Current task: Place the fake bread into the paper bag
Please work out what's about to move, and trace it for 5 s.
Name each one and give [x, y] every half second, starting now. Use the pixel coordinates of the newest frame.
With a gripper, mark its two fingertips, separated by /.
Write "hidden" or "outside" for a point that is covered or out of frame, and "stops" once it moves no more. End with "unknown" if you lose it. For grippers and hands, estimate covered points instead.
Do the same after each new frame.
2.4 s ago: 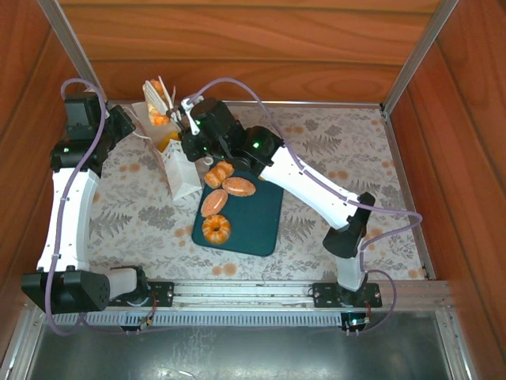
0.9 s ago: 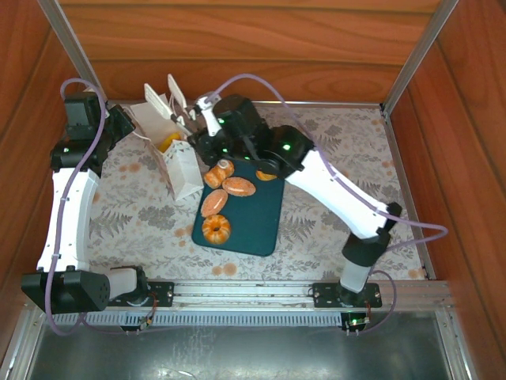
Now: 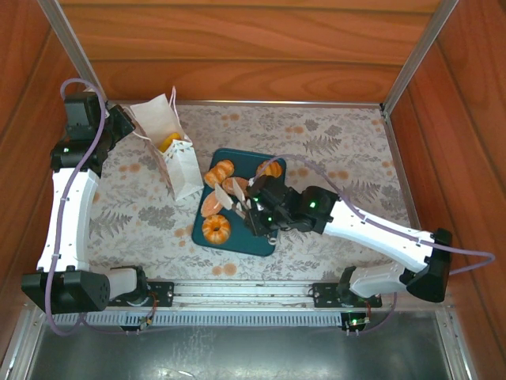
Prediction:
ring-shaped bread: [216, 229] [216, 229] [216, 229] [216, 228] [219, 225] [222, 209] [216, 177] [188, 140] [167, 118] [164, 122] [165, 133]
robot's right gripper: [245, 224]/[256, 220] [236, 243]/[251, 235] [233, 248]/[249, 239] [233, 251]/[247, 242] [237, 250]/[246, 244] [244, 239]/[254, 233] [241, 215]/[251, 209] [224, 184]/[233, 176] [198, 162]/[207, 155] [194, 160]/[203, 153] [192, 163]/[205, 151]

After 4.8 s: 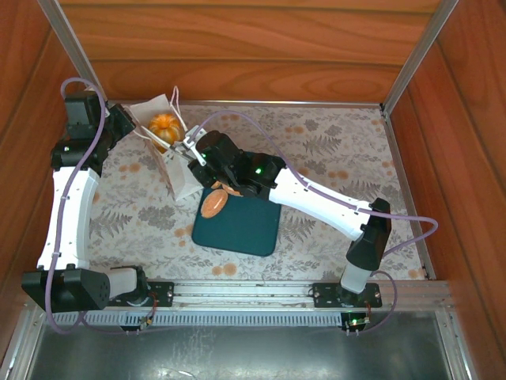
ring-shaped bread: [165, 130] [164, 139] stops
oval sesame bread: [214, 203] [214, 203] [214, 203] [214, 203] [214, 203] [214, 203] [214, 203] [214, 203] [214, 201] [215, 195] [216, 190]
robot's right gripper: [192, 163]/[205, 151] [192, 162]/[205, 151] [199, 153]/[213, 143] [229, 166]/[243, 158] [248, 193]/[261, 188] [240, 213]/[251, 213] [228, 222]/[241, 225] [223, 224]/[236, 227] [217, 222]/[230, 226] [217, 222]/[228, 225] [224, 222]/[232, 224]

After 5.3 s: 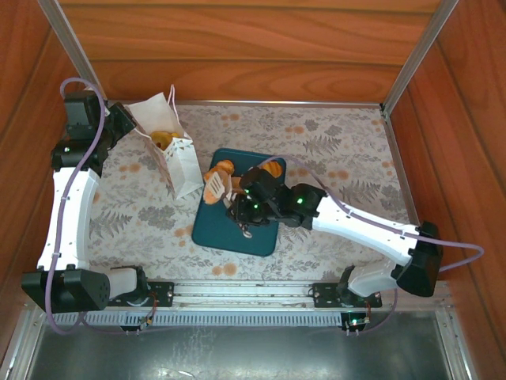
oval sesame bread: [217, 187] [195, 128] [163, 105] [159, 113] hidden hidden hidden hidden hidden hidden hidden
robot's right gripper: [228, 213]/[235, 214] [222, 173]/[229, 172] [197, 153]/[205, 149] [188, 156]/[196, 151] [189, 160]/[201, 152] [190, 158]/[203, 150] [216, 150]/[229, 143] [260, 156]/[273, 156] [272, 167]/[285, 171] [269, 175]/[282, 181] [266, 179]/[279, 184]

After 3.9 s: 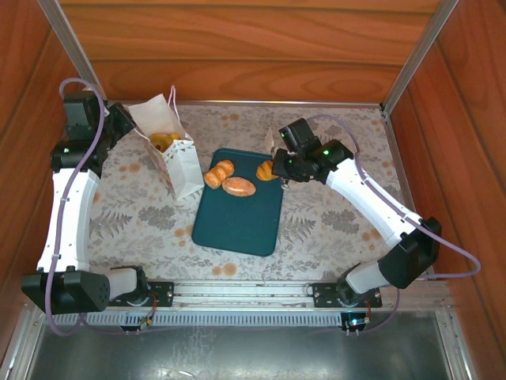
small croissant: [269, 169] [268, 170] [268, 170] [268, 170] [268, 168] [262, 153] [231, 131] [178, 110] [158, 120] [162, 126] hidden
robot's right gripper: [274, 166]/[286, 170] [269, 175]/[282, 181] [267, 178]/[279, 183] [266, 183]/[278, 187] [268, 182]/[277, 186] [270, 171]/[277, 175] [245, 153]/[251, 155] [203, 148]/[209, 147] [186, 152]/[193, 150] [188, 152]/[199, 150] [185, 153]/[197, 150]

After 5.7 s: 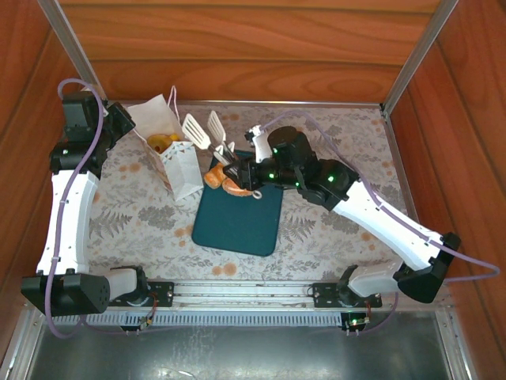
oval sesame bread: [239, 187] [239, 187] [239, 187] [239, 187] [239, 186] [240, 186] [230, 168] [221, 150] [211, 131] [173, 112] [159, 107]
robot's right gripper: [225, 170]/[236, 166] [248, 191]/[261, 188] [256, 202]/[270, 197] [256, 209]/[270, 203] [255, 211]/[269, 204] [256, 210]/[266, 205] [261, 209]/[271, 205] [254, 194]/[264, 190] [240, 174]/[249, 171] [206, 157]/[214, 154] [188, 150]/[196, 148]

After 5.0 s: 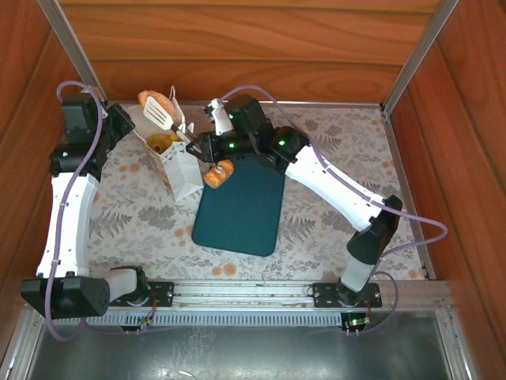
oval sesame bread: [159, 107] [161, 123] [161, 136] [161, 143] stops
twisted bread roll: [219, 173] [219, 173] [219, 173] [219, 173] [219, 173] [219, 173] [219, 173] [219, 173] [219, 174] [225, 172] [231, 144]
robot's right gripper: [188, 150]/[196, 148] [183, 152]/[196, 151] [183, 152]/[195, 151] [216, 142]/[227, 140] [246, 169]/[260, 171] [237, 181]/[251, 186] [226, 183]/[240, 188] [220, 184]/[234, 188] [222, 186]/[231, 188] [230, 185]/[237, 188] [244, 168]/[251, 171]

